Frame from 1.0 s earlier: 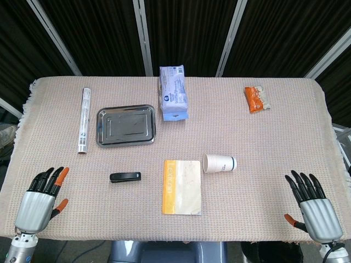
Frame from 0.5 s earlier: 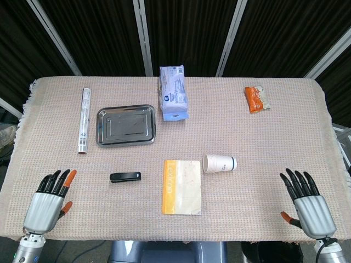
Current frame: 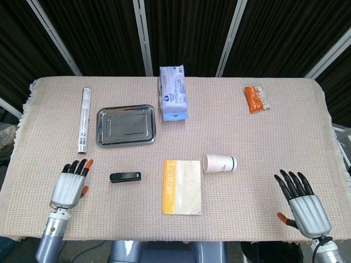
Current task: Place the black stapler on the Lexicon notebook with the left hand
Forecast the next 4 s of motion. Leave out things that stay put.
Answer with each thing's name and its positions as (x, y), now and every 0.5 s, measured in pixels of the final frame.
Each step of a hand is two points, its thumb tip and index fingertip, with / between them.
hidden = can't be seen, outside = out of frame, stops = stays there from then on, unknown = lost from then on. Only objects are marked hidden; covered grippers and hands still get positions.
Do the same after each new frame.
black stapler: (125, 177) (125, 177) (127, 179) (133, 175) (160, 175) (182, 174) (184, 176) stops
left robot hand: (87, 187)/(92, 160) (117, 190)/(125, 168) (122, 186)/(127, 171) (129, 181)/(131, 168) (156, 181)/(160, 167) (178, 179)/(182, 165) (182, 186)/(195, 158) (158, 184)/(171, 153) (70, 193)/(71, 159)
right robot hand: (278, 214)/(275, 175) (280, 215)/(277, 177) (280, 216)/(278, 177) (279, 216)/(275, 178) (275, 218)/(269, 180) (276, 216)/(273, 176) (277, 216)/(273, 177) (279, 214)/(276, 175) (275, 213)/(272, 174)

